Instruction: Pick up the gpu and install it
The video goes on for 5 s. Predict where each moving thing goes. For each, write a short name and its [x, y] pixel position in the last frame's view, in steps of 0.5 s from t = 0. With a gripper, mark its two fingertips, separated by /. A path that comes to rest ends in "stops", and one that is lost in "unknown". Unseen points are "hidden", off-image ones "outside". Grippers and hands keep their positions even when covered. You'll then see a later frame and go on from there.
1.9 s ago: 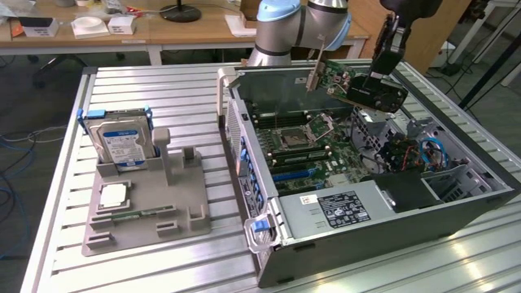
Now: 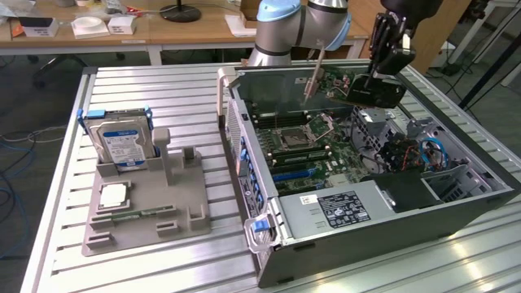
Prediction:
graphics card with black cooler: [356, 86] [355, 87] [355, 87] [354, 88] [354, 88] [354, 88] [353, 89] [352, 90] [348, 95] [344, 99] [340, 104]
gripper: [368, 83]/[370, 89] [368, 83]/[370, 89] [367, 83]/[370, 89] [367, 83]/[370, 89] [366, 83]/[370, 89] [366, 83]/[370, 89] [366, 83]/[370, 89] [366, 84]/[370, 90] [362, 88]/[367, 94] [357, 93]/[361, 99] [352, 97]/[356, 103]

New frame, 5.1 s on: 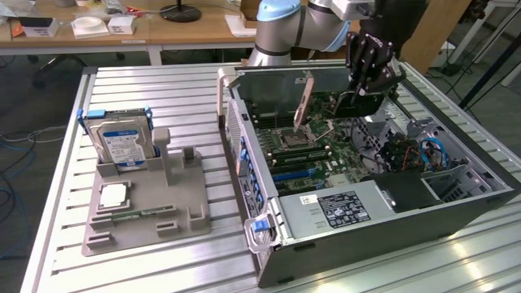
graphics card with black cooler: [339, 106] [337, 108] [336, 108] [336, 110] [334, 113] [332, 117] [330, 121] [326, 127] [323, 131] stops
gripper: [351, 98]/[355, 104] [349, 101]/[353, 107] [349, 102]/[353, 107] [348, 103]/[352, 109] [347, 107]/[351, 113] [345, 111]/[349, 117] [343, 115]/[347, 121] [340, 120]/[344, 125] [337, 124]/[341, 130] stops

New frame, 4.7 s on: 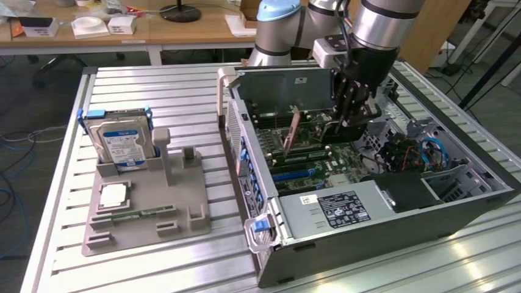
graphics card with black cooler: [322, 133] [321, 134] [321, 135] [320, 136] [319, 140] [312, 151] [308, 154] [305, 157] [304, 158] [302, 159] [300, 161]
gripper: [336, 127]/[339, 133] [336, 127]/[339, 133] [335, 128]/[339, 134] [335, 129]/[339, 135] [334, 132]/[338, 138] [323, 144]/[327, 150] [318, 148]/[321, 154] [317, 150]/[320, 156] stops

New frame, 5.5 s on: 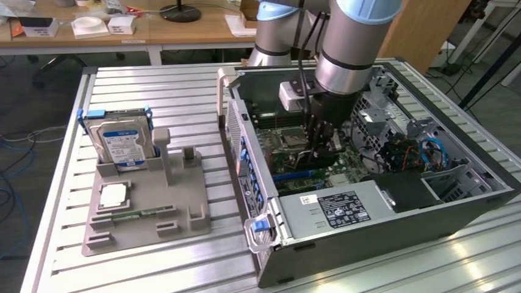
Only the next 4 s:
gripper: [309, 155]/[312, 162] [308, 157]/[311, 163] [307, 157]/[310, 163] [304, 158]/[306, 164] stops

